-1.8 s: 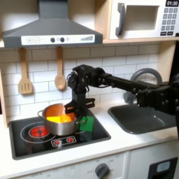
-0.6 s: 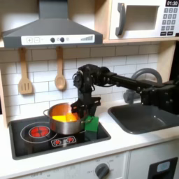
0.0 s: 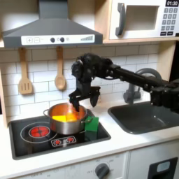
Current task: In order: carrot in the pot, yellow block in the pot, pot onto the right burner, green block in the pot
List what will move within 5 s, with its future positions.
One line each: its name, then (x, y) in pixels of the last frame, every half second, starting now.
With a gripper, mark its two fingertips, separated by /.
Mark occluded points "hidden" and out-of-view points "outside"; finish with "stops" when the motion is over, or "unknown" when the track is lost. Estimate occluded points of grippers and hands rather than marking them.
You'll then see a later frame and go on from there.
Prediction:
gripper: (78, 107)/(91, 102) (86, 103)/(100, 99) (99, 109)/(111, 104) (103, 116)/(115, 111) (100, 118)/(111, 113) (100, 118)/(111, 113) (100, 118)/(110, 112) (97, 122)/(107, 115) (98, 125)/(106, 118) stops

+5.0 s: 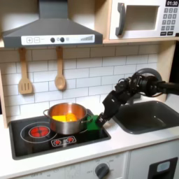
gripper: (98, 124)/(105, 118) (101, 123)/(107, 115) (101, 119)/(103, 111) (100, 120)/(100, 112) (97, 120)/(96, 112) (93, 121)/(92, 113) (92, 125)/(90, 116) (92, 126)/(90, 117) (93, 125)/(91, 116) (95, 130)/(93, 122) (94, 128)/(93, 123)

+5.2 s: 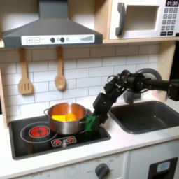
green block: (92, 124) (93, 122) (94, 121) (98, 121) (101, 115) (102, 106) (95, 97) (79, 94) (65, 102) (63, 108) (62, 115)
gripper: (93, 127)/(92, 123) (89, 124)/(88, 120) (95, 125)/(94, 121) (99, 125)/(99, 121) (102, 121)/(102, 116) (102, 110)/(102, 106) (94, 100)/(94, 95) (78, 98)/(77, 93) (59, 107)/(59, 102) (58, 117)/(58, 110) (62, 119)/(64, 110)

